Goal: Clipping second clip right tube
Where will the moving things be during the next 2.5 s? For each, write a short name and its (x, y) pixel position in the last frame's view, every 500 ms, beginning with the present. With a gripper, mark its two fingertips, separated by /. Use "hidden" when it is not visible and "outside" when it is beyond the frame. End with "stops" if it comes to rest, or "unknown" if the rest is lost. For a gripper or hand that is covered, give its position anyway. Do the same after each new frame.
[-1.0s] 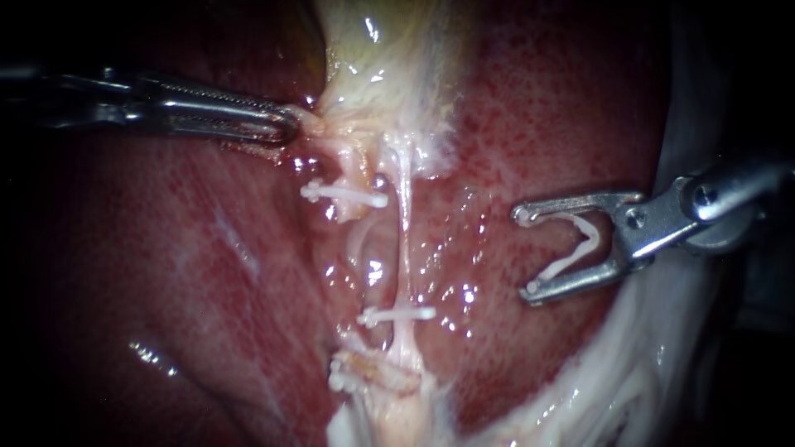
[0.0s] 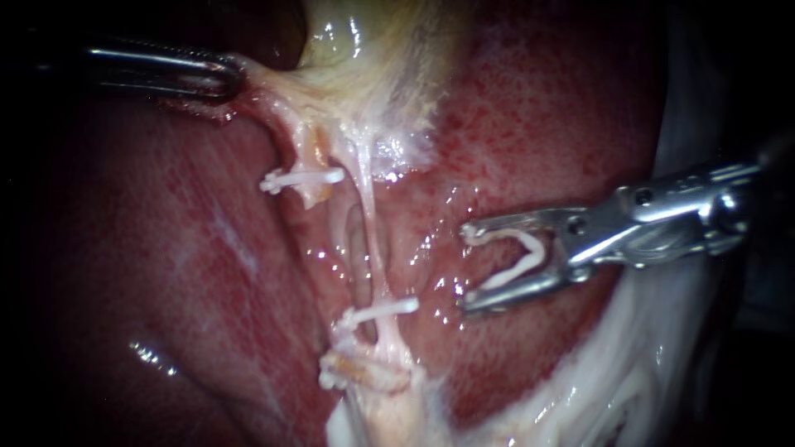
white surgical clip: (512, 260) (422, 264) (383, 281) (380, 283) stops
right gripper: (463, 231)/(463, 304) (386, 242)/(376, 304) (339, 267)/(340, 323) (335, 277)/(337, 318) (331, 288)/(335, 313) (329, 294)/(333, 310)

